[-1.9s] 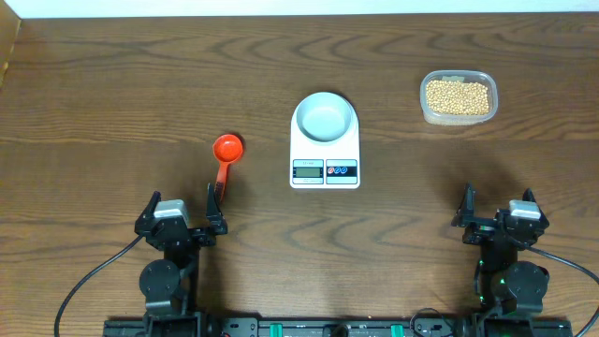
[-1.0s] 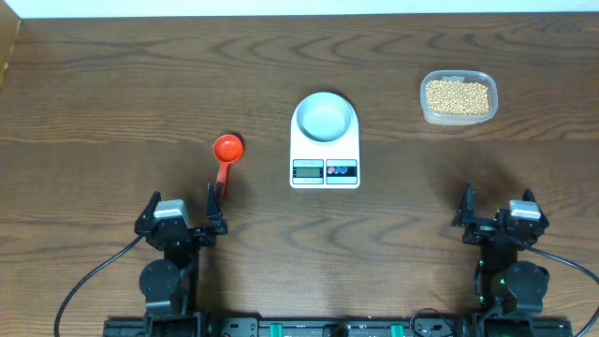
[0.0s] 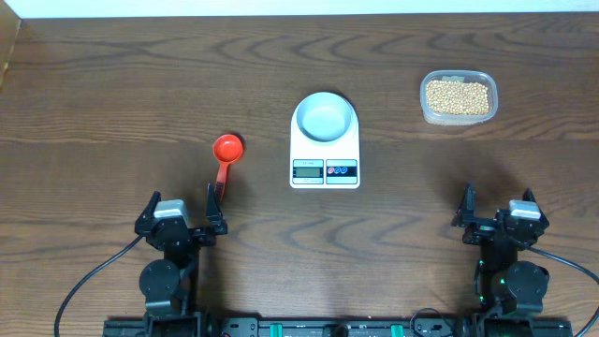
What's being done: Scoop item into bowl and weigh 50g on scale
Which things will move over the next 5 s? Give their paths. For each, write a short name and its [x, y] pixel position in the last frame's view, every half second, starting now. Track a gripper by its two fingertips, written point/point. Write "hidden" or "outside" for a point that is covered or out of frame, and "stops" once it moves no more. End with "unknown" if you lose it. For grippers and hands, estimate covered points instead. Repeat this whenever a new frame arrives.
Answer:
robot's left gripper: [161, 193]/[211, 188] [161, 193]/[211, 188] [161, 193]/[211, 188] [161, 192]/[211, 188] [161, 192]/[211, 188] [164, 191]/[214, 190] [164, 157]/[214, 159] [170, 143]/[217, 146] [175, 147]/[220, 149] [176, 144]/[221, 149] [185, 144]/[226, 148]

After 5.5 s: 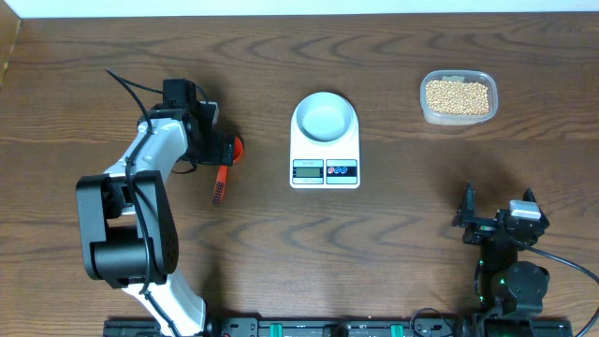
red measuring scoop: [226, 161] [226, 161] [223, 162] [219, 163] [211, 147] [208, 136] [215, 139] [224, 139] [232, 139] [238, 138] [240, 137]
robot's left gripper: [190, 150]/[230, 154] [191, 150]/[229, 154] [202, 151]/[217, 152] [209, 152]/[210, 152] [206, 144]/[208, 144] [186, 117]/[188, 117] [195, 145]/[196, 144] [213, 148]/[213, 147] [223, 148]/[223, 146] stops
robot's right gripper: [469, 184]/[524, 191] [469, 184]/[524, 191] [469, 184]/[524, 191] [469, 184]/[524, 191] [469, 184]/[524, 191] [469, 184]/[524, 191] [469, 184]/[524, 191] [471, 182]/[526, 189] [486, 173]/[545, 182] [426, 115]/[470, 103] [362, 117]/[377, 102]

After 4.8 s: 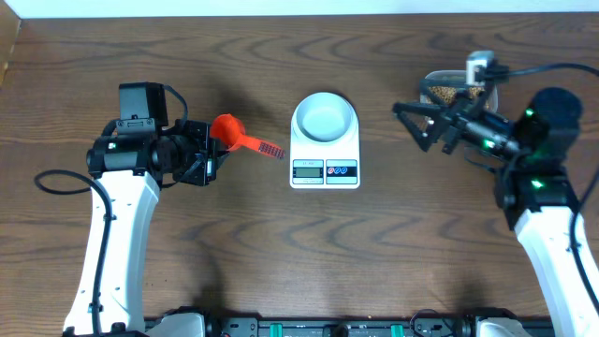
red measuring scoop: [240, 138] [241, 137] [270, 127] [285, 124] [290, 124] [295, 125] [296, 125] [297, 126] [301, 126] [336, 105] [398, 94]
robot's left gripper: [227, 148]/[227, 147] [231, 148]/[231, 146] [258, 144]/[258, 142] [277, 133]/[278, 132] [278, 134]/[278, 132] [283, 136]/[284, 134] [286, 137]/[286, 135] [286, 137]/[287, 135] [283, 157]/[290, 115] [277, 148]/[290, 103] [247, 146]/[269, 107]
robot's right gripper: [392, 107]/[412, 87] [322, 134]/[338, 122] [297, 143]/[315, 135] [297, 141]/[313, 136] [299, 140]/[311, 136] [301, 139]/[310, 136] [305, 137]/[311, 136] [307, 136]/[309, 136] [309, 137]/[309, 137] [339, 117]/[339, 117] [410, 105]/[410, 105]

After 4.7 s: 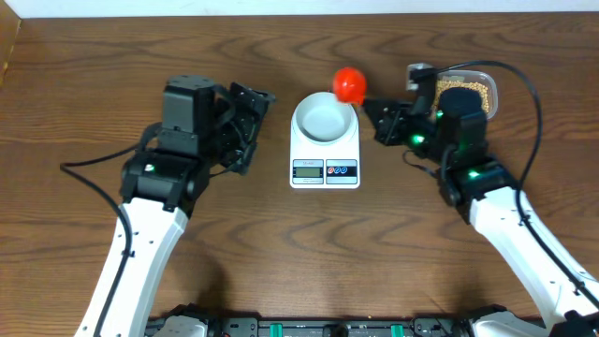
red measuring scoop: [357, 92] [426, 95] [442, 98] [452, 99] [452, 100] [451, 103] stops
robot's left gripper: [255, 138]/[272, 95] [230, 145]/[260, 111] [221, 133]/[244, 125] [249, 132]/[251, 132] [285, 138]/[286, 138] [314, 163]/[316, 164] [327, 173]/[328, 174] [332, 165]/[333, 166] [335, 164]/[336, 165] [336, 165]/[337, 166] [333, 171]/[334, 172]
robot's right gripper: [366, 103]/[366, 103] [433, 108]/[433, 108] [457, 112]/[457, 112] [456, 113]/[456, 113] [456, 113]/[456, 113] [456, 117]/[456, 117] stops

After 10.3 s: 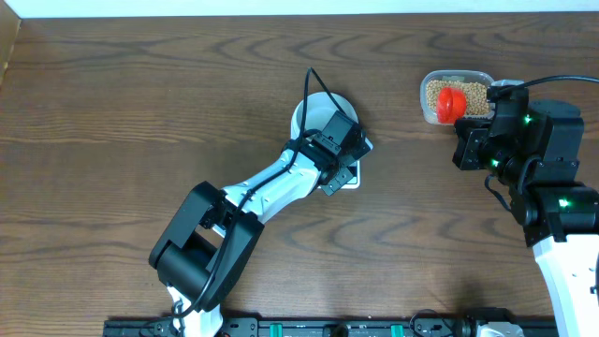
red measuring scoop: [453, 110] [453, 112] [453, 112] [455, 112] [460, 111] [464, 110] [471, 105] [481, 98] [485, 97] [482, 112] [478, 126]
robot's left gripper: [333, 167]/[334, 168] [332, 167]/[333, 168] [331, 168]/[332, 169] [331, 168]/[331, 169] [331, 168]/[331, 169] [329, 157]/[330, 159] [313, 147]/[314, 148] [224, 110]/[250, 119] [217, 110]/[261, 127] stops
robot's right gripper: [457, 123]/[457, 123] [457, 124]/[457, 124] [457, 124]/[457, 124] [458, 124]/[458, 124] [458, 124]/[458, 124] [465, 123]/[465, 123] [473, 118]/[473, 118] [481, 111]/[481, 111] [485, 111]/[485, 111] [479, 132]/[479, 132] [478, 135]/[478, 135]

